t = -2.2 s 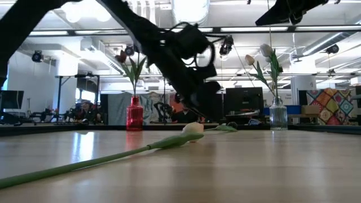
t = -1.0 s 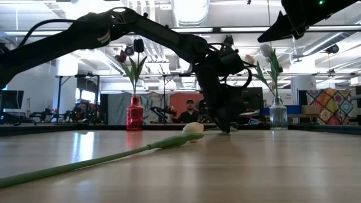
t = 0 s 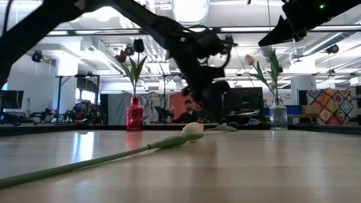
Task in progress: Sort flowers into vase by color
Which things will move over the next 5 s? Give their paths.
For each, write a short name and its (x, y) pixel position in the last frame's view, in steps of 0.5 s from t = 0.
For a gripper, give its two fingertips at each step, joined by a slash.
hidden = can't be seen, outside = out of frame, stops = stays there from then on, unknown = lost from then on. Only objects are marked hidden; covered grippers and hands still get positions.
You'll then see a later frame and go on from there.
dark blue tulip: (215, 129) (213, 129) (211, 129) (210, 129) (210, 129) (210, 129) (210, 129) (210, 129) (214, 129) (214, 119) (202, 95)
robot's left gripper: (216, 116)/(216, 116) (217, 116)/(221, 116) (223, 129)/(228, 132) (213, 119)/(216, 121) (218, 113)/(218, 113) (206, 111)/(206, 111) (187, 125)/(189, 126) (185, 129)/(189, 129) (181, 138)/(183, 138) (167, 136)/(167, 136) (155, 109)/(155, 109)
robot's right gripper: (259, 45)/(259, 45) (256, 43)/(256, 43) (255, 46)/(255, 46) (254, 46)/(254, 46) (256, 52)/(256, 52) (256, 54)/(256, 54) (253, 49)/(253, 49) (253, 48)/(253, 48) (253, 48)/(253, 48) (250, 59)/(250, 59) (233, 71)/(233, 71)

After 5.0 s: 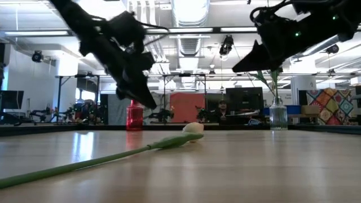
dark blue tulip: (202, 95) (186, 42) (175, 22) (180, 27) (180, 28) (178, 26) (166, 25) (155, 24) (156, 40) (153, 51) (148, 55)
robot's left gripper: (155, 109)/(155, 109) (152, 66)/(152, 66) (152, 58)/(152, 58) (151, 58)/(151, 58) (150, 60)/(150, 60) (149, 65)/(149, 65) (147, 72)/(147, 72) (125, 72)/(125, 69) (122, 70)/(122, 68) (122, 72)/(122, 70) (122, 73)/(122, 71)
robot's right gripper: (233, 71)/(233, 71) (198, 45)/(199, 47) (178, 6)/(182, 15) (181, 23)/(184, 29) (180, 28)/(184, 37) (177, 19)/(181, 26) (159, 15)/(159, 15) (150, 3)/(150, 3) (166, 23)/(166, 23) (151, 35)/(151, 35) (143, 43)/(143, 43)

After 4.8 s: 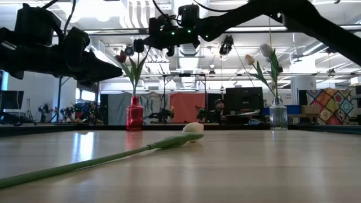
dark blue tulip: (148, 53) (147, 59) (146, 62) (144, 68) (142, 76) (142, 79) stops
robot's left gripper: (122, 73)/(122, 71) (122, 73)/(122, 72) (122, 73)/(122, 71) (122, 73)/(122, 71) (122, 73)/(122, 71) (122, 73)/(122, 71) (122, 73)/(122, 71) (122, 77)/(122, 76) (126, 72)/(126, 70) (148, 74)/(148, 74) (186, 82)/(186, 82)
robot's right gripper: (145, 41)/(145, 41) (144, 44)/(144, 44) (142, 44)/(142, 44) (140, 50)/(140, 50) (135, 59)/(138, 60) (139, 57)/(144, 60) (147, 55)/(153, 58) (160, 60)/(165, 63) (165, 79)/(165, 79) (183, 73)/(183, 73) (219, 70)/(219, 70)

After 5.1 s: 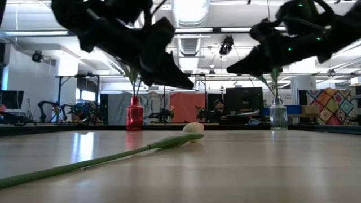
pale peach tulip: (117, 155) (117, 155) (117, 155) (117, 155) (117, 155) (120, 156) (120, 157) (120, 157) (122, 153) (125, 146) (126, 140)
robot's left gripper: (193, 86)/(193, 86) (241, 92)/(241, 92) (283, 109)/(283, 109) (218, 122)/(218, 122) (168, 129)/(168, 130) (161, 141)/(168, 144) (161, 141)/(168, 143) (160, 134)/(170, 133) (157, 149)/(161, 150) (166, 138)/(166, 138) (160, 140)/(160, 140)
robot's right gripper: (226, 70)/(226, 70) (245, 77)/(245, 77) (244, 77)/(244, 77) (244, 79)/(244, 79) (244, 79)/(244, 79) (244, 79)/(244, 79) (244, 79)/(244, 79) (244, 79)/(244, 79) (244, 79)/(244, 79) (247, 76)/(247, 76) (247, 75)/(247, 75)

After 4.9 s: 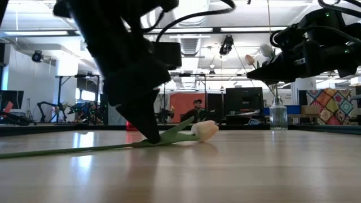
pale peach tulip: (122, 145) (142, 118) (152, 89) (162, 64) (168, 53) (175, 42) (197, 28) (243, 14) (272, 12) (301, 19) (298, 24)
robot's left gripper: (155, 144)/(155, 144) (188, 98)/(188, 98) (180, 61)/(180, 61) (168, 43)/(168, 43) (168, 45)/(168, 45) (169, 46)/(169, 45) (165, 58)/(164, 54) (164, 66)/(164, 62) (164, 69)/(164, 66) (165, 67)/(165, 64) (166, 66)/(166, 62)
robot's right gripper: (247, 75)/(247, 75) (245, 66)/(245, 66) (221, 57)/(218, 61) (176, 35)/(178, 43) (164, 26)/(166, 30) (167, 26)/(167, 26) (193, 10)/(193, 10) outside outside (290, 6)/(290, 6) (290, 8)/(290, 8)

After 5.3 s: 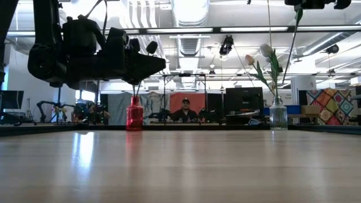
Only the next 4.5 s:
pale peach tulip: (296, 27) (288, 40) (281, 53) (275, 65) (275, 69) (275, 71) (277, 74) (279, 77) stops
robot's left gripper: (166, 66)/(166, 62) (166, 66)/(166, 62) (166, 66)/(166, 62) (166, 66)/(166, 62) (166, 66)/(166, 62) (166, 66)/(166, 62) (166, 66)/(166, 62) (166, 66)/(166, 62) (170, 73)/(169, 71) (200, 67)/(200, 67)
robot's right gripper: (289, 12)/(289, 12) (280, 23)/(280, 23) (274, 34)/(274, 34) (271, 37)/(271, 37) (271, 41)/(274, 40) (269, 42)/(276, 40) (268, 42)/(278, 40) (267, 37)/(279, 33) (263, 12)/(264, 12) (257, 16)/(258, 16)

